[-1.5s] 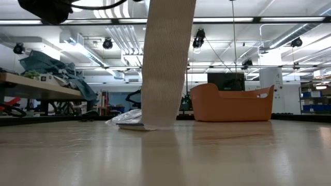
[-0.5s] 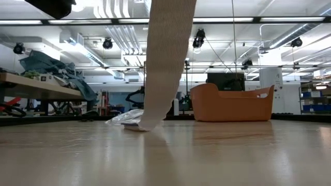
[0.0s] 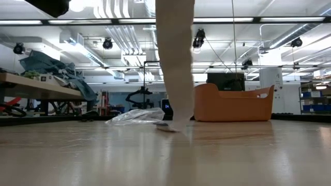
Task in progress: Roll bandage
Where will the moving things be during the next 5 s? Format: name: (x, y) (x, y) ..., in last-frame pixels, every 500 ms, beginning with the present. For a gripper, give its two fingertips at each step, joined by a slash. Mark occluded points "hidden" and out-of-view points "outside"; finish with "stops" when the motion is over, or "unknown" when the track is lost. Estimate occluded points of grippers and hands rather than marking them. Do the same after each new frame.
beige elastic bandage: (175, 47) (184, 48) (192, 50) (198, 53) (198, 56) (196, 55) (193, 51) (188, 51) (176, 51) (163, 51) (163, 49)
robot's left gripper: outside outside outside outside (163, 3)/outside outside outside outside outside outside outside
robot's right gripper: outside outside outside outside outside outside outside outside outside outside outside/(194, 0)

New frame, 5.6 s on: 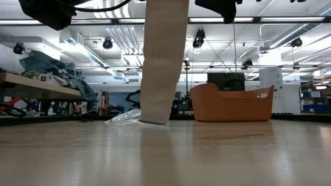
beige elastic bandage: (163, 49) (168, 49) (168, 52) (173, 52) (180, 51) (188, 50) (196, 49) (201, 50) (203, 52) (196, 52) (190, 55)
robot's right gripper: outside/(196, 2) outside outside outside outside outside outside outside outside outside outside

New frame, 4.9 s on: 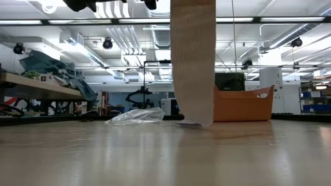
beige elastic bandage: (193, 53) (177, 65) (172, 72) (168, 84) (167, 85) (169, 80) (174, 74) (184, 64) (188, 46) (193, 38) (198, 30)
robot's left gripper: outside (182, 10)/(182, 10) (176, 28)/(176, 28) (168, 47)/(168, 47) (167, 47)/(167, 47) (172, 33)/(172, 33) (173, 23)/(173, 23) (169, 17)/(170, 18) (169, 8)/(169, 6) (171, 15)/(172, 10) (177, 36)/(179, 34)
robot's right gripper: outside (195, 23)/(196, 24) (191, 29)/(193, 35) (200, 42)/(204, 51) (193, 43)/(195, 54) (179, 48)/(181, 61) (177, 42)/(177, 44) (194, 44)/(194, 46) (195, 10)/(195, 13) outside outside

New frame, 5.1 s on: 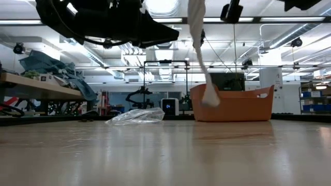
beige elastic bandage: (199, 28) (201, 49) (204, 70) (208, 72) (215, 84) (226, 95) (226, 94) (226, 92) (226, 89) (226, 86) (217, 78)
robot's left gripper: (177, 37)/(179, 34) (164, 41)/(167, 42) (139, 20)/(137, 16) (149, 47)/(149, 46) (148, 37)/(148, 35) (169, 67)/(170, 67) (179, 111)/(180, 113) (186, 126)/(187, 129) (167, 129)/(166, 131) (152, 93)/(148, 91) (160, 29)/(161, 23)
robot's right gripper: outside outside outside/(199, 3) (209, 49)/(210, 52) (210, 40)/(211, 42) (228, 74)/(229, 77) (228, 77)/(229, 80) (227, 77)/(228, 79) (239, 89)/(240, 90) (231, 70)/(232, 71) (220, 44)/(220, 46)

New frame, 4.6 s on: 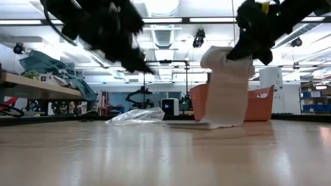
beige elastic bandage: (227, 85) (214, 76) (208, 73) (204, 72) (203, 71) (206, 65) (203, 55) (195, 42) (188, 32) (177, 33) (179, 24)
robot's left gripper: (153, 75)/(150, 72) (163, 31)/(165, 25) (189, 30)/(193, 26) (196, 33)/(200, 27) (201, 26)/(202, 26) (200, 23)/(200, 23) (193, 4)/(193, 4) outside outside outside outside
robot's right gripper: (227, 63)/(228, 64) (218, 41)/(219, 42) (213, 42)/(213, 43) (209, 33)/(209, 35) (208, 32)/(209, 35) (212, 8)/(214, 19) (228, 8)/(229, 24) outside/(217, 8) outside outside outside

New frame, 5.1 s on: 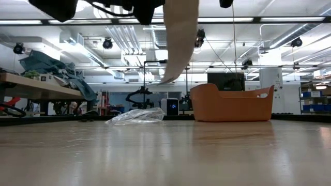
beige elastic bandage: (180, 22) (180, 22) (186, 16) (190, 11) (191, 8) hidden hidden (186, 3) hidden hidden hidden

